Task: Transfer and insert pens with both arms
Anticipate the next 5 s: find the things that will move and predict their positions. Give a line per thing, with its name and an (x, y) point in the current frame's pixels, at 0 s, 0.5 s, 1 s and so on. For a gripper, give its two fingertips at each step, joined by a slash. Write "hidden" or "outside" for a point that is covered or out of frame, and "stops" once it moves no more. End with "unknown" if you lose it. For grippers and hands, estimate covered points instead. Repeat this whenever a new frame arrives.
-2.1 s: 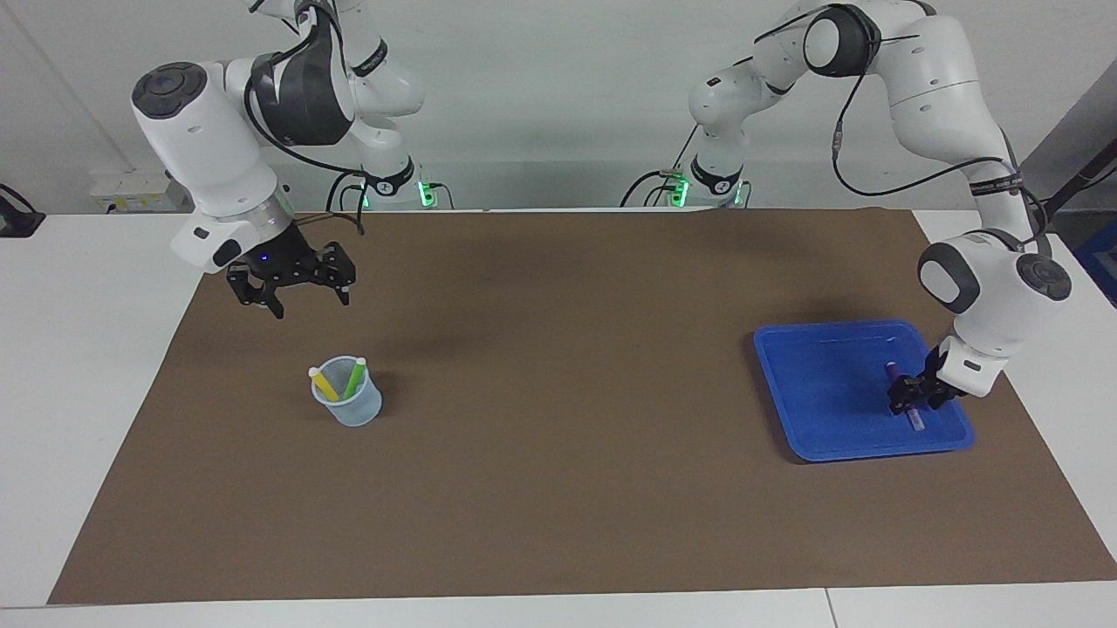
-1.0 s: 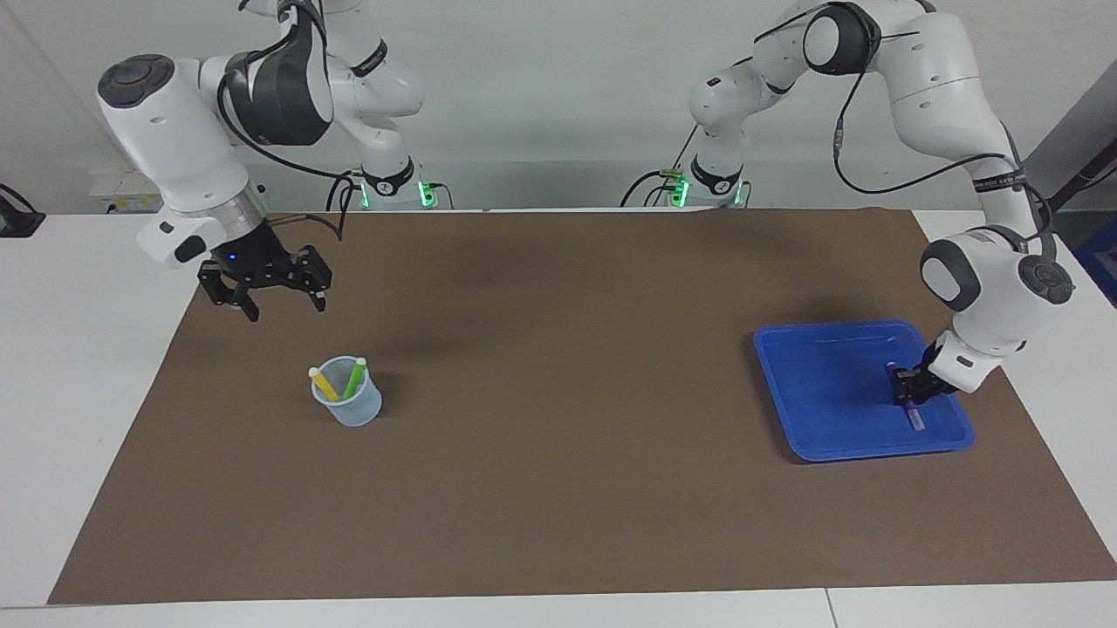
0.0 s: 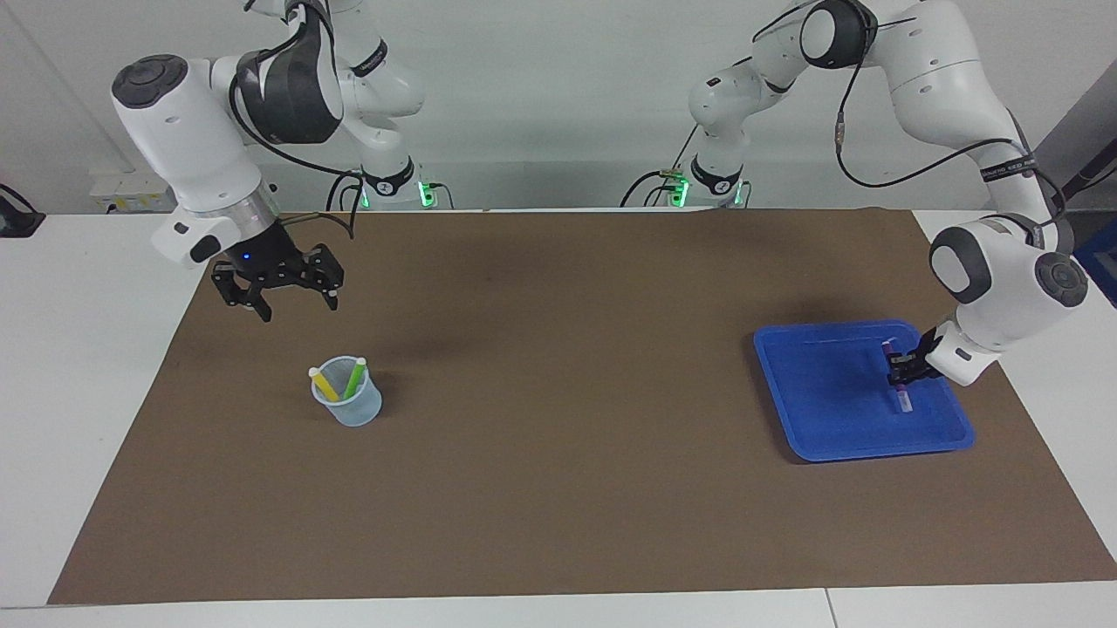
purple pen: (897, 375) (878, 365) (849, 350) (821, 338) (808, 326) (753, 317) (705, 319) (643, 331) (614, 330) (588, 327) (581, 326)
robot's left gripper: (893, 384)/(902, 383) (864, 362)/(872, 361) (819, 351)/(827, 348) (817, 340)/(825, 336) (782, 331)/(790, 328) (733, 325)/(738, 320) (690, 335)/(693, 328) (642, 342)/(644, 334) (618, 340)/(619, 332) (582, 336)/(583, 328) (584, 338)/(585, 329)
robot's right gripper: (271, 316)/(332, 306) (267, 319)/(328, 308) (256, 321)/(318, 312) (287, 319)/(343, 307) (326, 313)/(378, 298) (381, 299)/(426, 287) (451, 297)/(493, 289) (519, 292)/(564, 282) (522, 308)/(568, 293) (537, 311)/(575, 298) (543, 313)/(569, 305)

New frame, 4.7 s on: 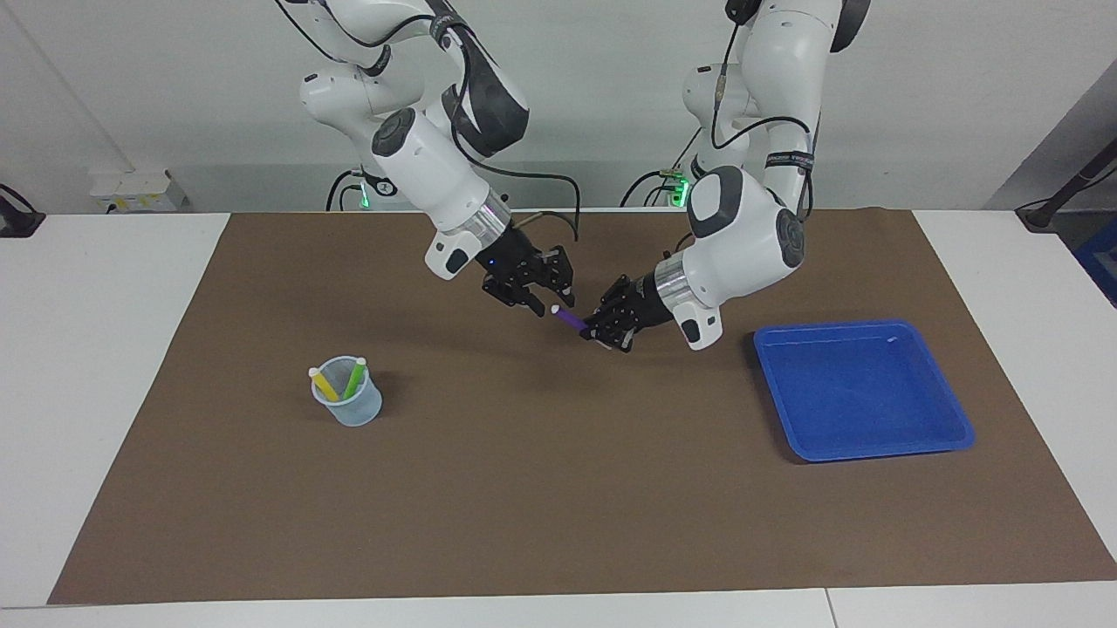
purple pen: (581, 326) (581, 326) (579, 326) (578, 326) (578, 325) (574, 327) (517, 336) (418, 343) (344, 345) (323, 360) (330, 373)
robot's left gripper: (584, 338)/(585, 329) (583, 337)/(584, 329) (579, 335)/(580, 327) (578, 336)/(580, 327) (578, 335)/(579, 327) (576, 337)/(578, 318) (590, 337)/(600, 296) (667, 330)/(698, 303) (723, 325)/(775, 325) (756, 313)/(815, 321) (780, 279)/(842, 283)
robot's right gripper: (543, 312)/(570, 303) (543, 317)/(570, 309) (546, 323)/(567, 316) (550, 322)/(565, 318) (556, 321)/(565, 318) (553, 323)/(562, 320) (510, 332)/(519, 330) (399, 339)/(409, 337) (307, 338)/(318, 335) (286, 350)/(297, 347) (315, 366)/(326, 363)

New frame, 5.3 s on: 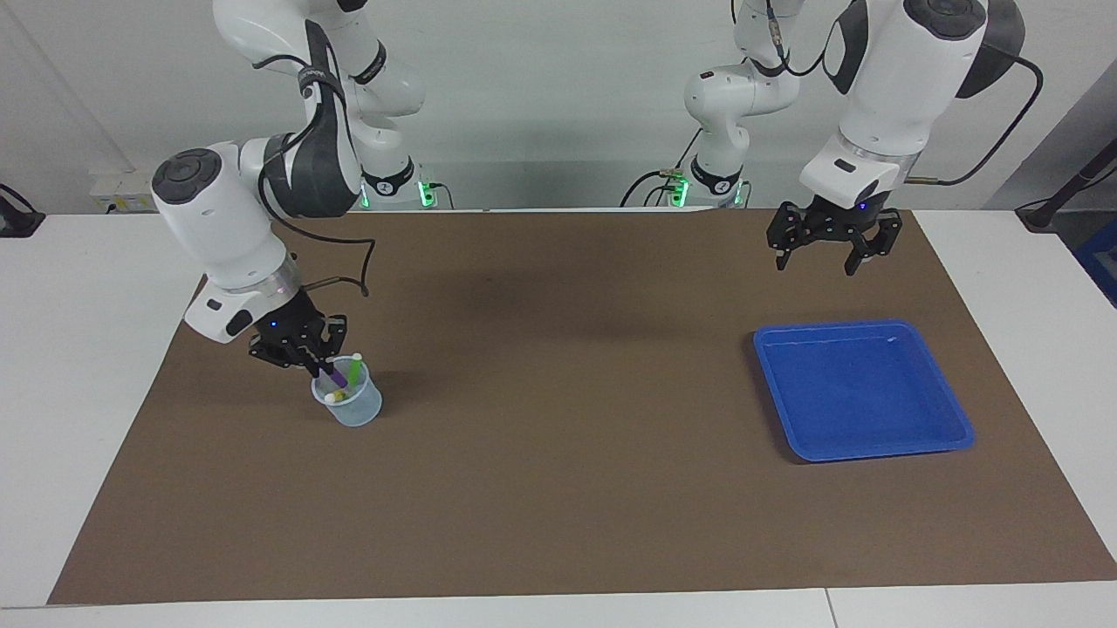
robot's left gripper: (783, 268)/(846, 272) (784, 260)/(848, 264) (783, 260)/(847, 264) (783, 260)/(847, 264) (783, 260)/(847, 264) (786, 260)/(849, 264) (842, 256)/(903, 255) stops
robot's right gripper: (317, 372)/(328, 369) (318, 378)/(334, 374) (296, 378)/(352, 364) (272, 345)/(333, 331) (250, 297)/(314, 285) (219, 265)/(286, 256) (212, 252)/(280, 244) (208, 235)/(275, 228) (207, 230)/(274, 224) (211, 227)/(278, 220) (229, 206)/(294, 197)

